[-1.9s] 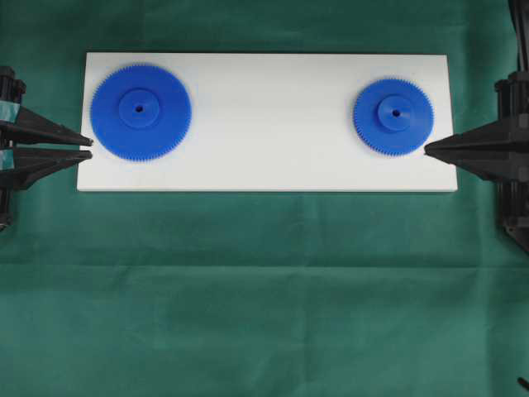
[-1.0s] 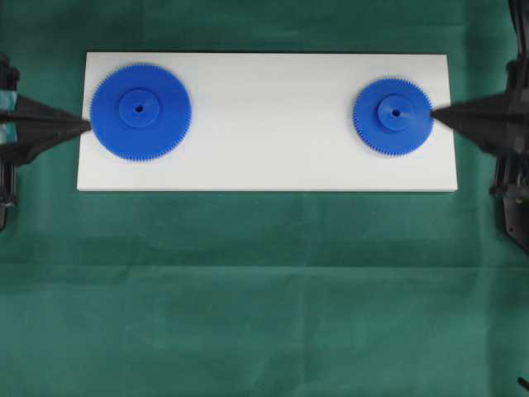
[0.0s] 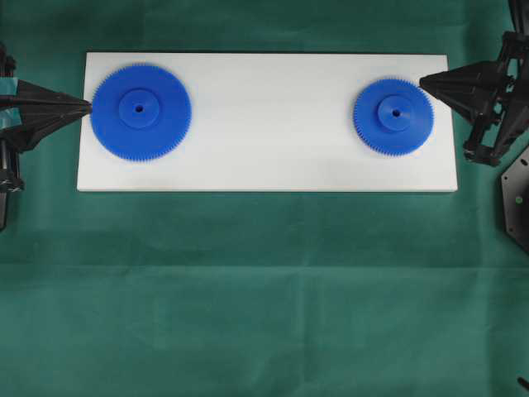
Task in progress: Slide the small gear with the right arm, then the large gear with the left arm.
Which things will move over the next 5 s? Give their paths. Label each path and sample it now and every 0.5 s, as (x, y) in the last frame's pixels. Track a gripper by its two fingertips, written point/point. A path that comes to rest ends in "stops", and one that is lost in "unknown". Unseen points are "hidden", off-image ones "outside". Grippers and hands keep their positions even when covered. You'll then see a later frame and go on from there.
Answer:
small blue gear: (393, 117) (393, 117) (393, 117) (393, 117) (393, 116) (391, 115) (376, 112) (325, 108) (255, 111) (226, 118) (225, 118)
robot's left gripper: (90, 103)/(90, 103) (90, 103)/(90, 103) (90, 103)/(90, 104) (90, 105)/(90, 106) (91, 109)/(91, 109) (91, 112)/(91, 112) (91, 113)/(91, 113) (90, 113)/(90, 114) (77, 117)/(77, 117) (73, 119)/(73, 119) (74, 125)/(74, 126)
robot's right gripper: (424, 98)/(436, 69) (423, 101)/(436, 76) (423, 105)/(436, 81) (413, 110)/(427, 88) (395, 121)/(408, 100) (389, 122)/(403, 102) (382, 119)/(396, 100) (321, 117)/(334, 97) (251, 121)/(262, 99) (217, 128)/(227, 105) (216, 128)/(227, 105)

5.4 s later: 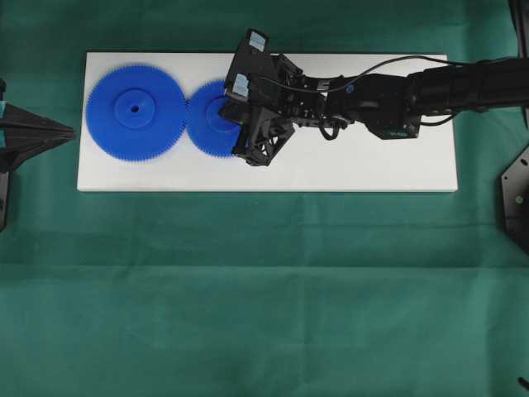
small blue gear: (225, 118) (228, 120) (255, 122) (316, 126) (373, 132) (388, 134) (400, 136) stops
robot's left gripper: (74, 129)/(74, 129) (74, 129)/(74, 129) (74, 129)/(74, 129) (74, 128)/(74, 129) (86, 130)/(86, 131) (88, 131)/(88, 131) (89, 135)/(89, 135) (89, 135)/(89, 135) (101, 135)/(101, 135) (110, 97)/(110, 98) (130, 101)/(130, 101)
robot's right gripper: (216, 128)/(227, 105) (218, 128)/(228, 106) (247, 135)/(257, 112) (315, 139)/(326, 117) (376, 141)/(388, 121) (401, 142)/(414, 124) (401, 141)/(413, 122) (404, 129)/(417, 108) (425, 111)/(438, 88) (427, 114)/(439, 92) (427, 115)/(439, 93)

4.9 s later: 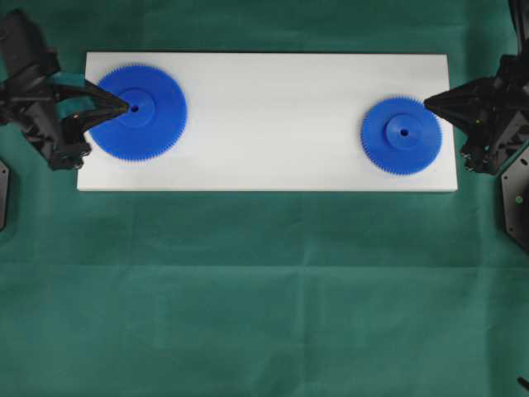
small blue gear: (401, 136) (401, 136) (401, 136) (401, 136) (401, 136) (401, 136) (401, 136) (402, 136) (413, 140) stops
large blue gear: (136, 112) (136, 112) (136, 112) (136, 112) (143, 106) (170, 101) (210, 99) (285, 110) (327, 119) (326, 120) (322, 122)
robot's left gripper: (126, 100)/(126, 101) (128, 99)/(128, 100) (127, 99)/(127, 99) (131, 101)/(131, 101) (135, 95)/(136, 95) (139, 97)/(139, 97) (206, 94)/(206, 95) (286, 105)/(286, 105) (333, 114)/(333, 114) (329, 116)/(329, 116) (328, 116)/(328, 116)
robot's right gripper: (427, 115)/(439, 92) (428, 117)/(440, 95) (427, 117)/(439, 94) (427, 117)/(439, 95) (429, 117)/(441, 94) (431, 115)/(443, 92) (431, 116)/(443, 93) (433, 116)/(444, 93) (438, 116)/(449, 93) stops

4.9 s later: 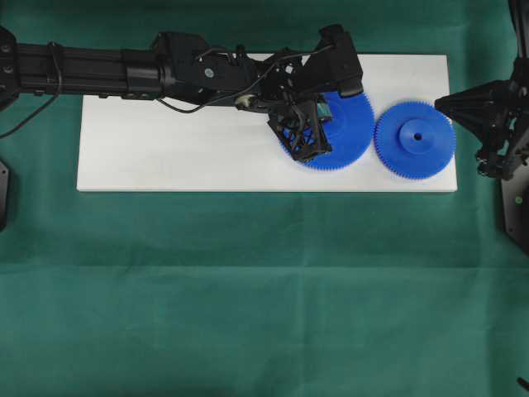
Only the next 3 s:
large blue gear: (325, 122) (303, 124) (282, 127) (224, 128) (159, 127) (139, 127) (137, 127)
robot's left gripper: (328, 116)/(328, 116) (328, 116)/(328, 116) (305, 121)/(305, 121) (218, 120)/(219, 120) (140, 119)/(141, 120) (130, 117)/(130, 117) (133, 107)/(133, 107)
robot's right gripper: (440, 116)/(451, 93) (440, 117)/(451, 94) (440, 117)/(451, 94) (437, 121)/(448, 97) (432, 122)/(442, 98) stops

